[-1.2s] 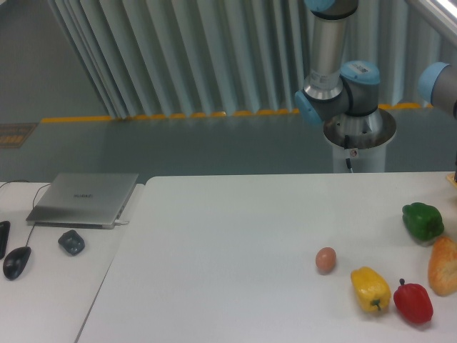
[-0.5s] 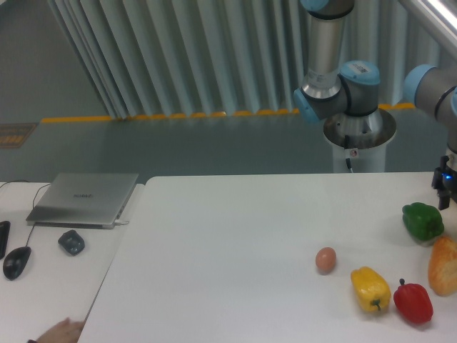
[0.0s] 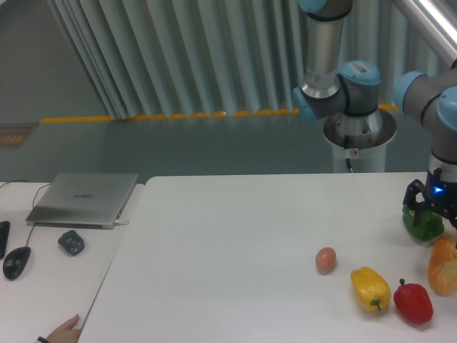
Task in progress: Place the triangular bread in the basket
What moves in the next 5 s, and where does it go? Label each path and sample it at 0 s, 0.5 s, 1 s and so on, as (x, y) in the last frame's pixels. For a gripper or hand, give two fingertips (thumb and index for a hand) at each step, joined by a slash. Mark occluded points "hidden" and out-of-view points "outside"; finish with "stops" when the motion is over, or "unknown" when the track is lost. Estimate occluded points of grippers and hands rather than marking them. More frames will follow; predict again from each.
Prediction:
human hand: (77, 316)/(81, 332) (77, 317)/(81, 332) (73, 318)/(82, 327) (59, 330)/(63, 342) (61, 338)/(65, 342) outside outside outside outside outside outside
gripper: (456, 243)/(415, 224) (456, 253)/(415, 235) outside/(420, 240) outside/(419, 245) (444, 262)/(428, 254) (437, 260)/(432, 258) (453, 241)/(447, 240) outside outside outside outside

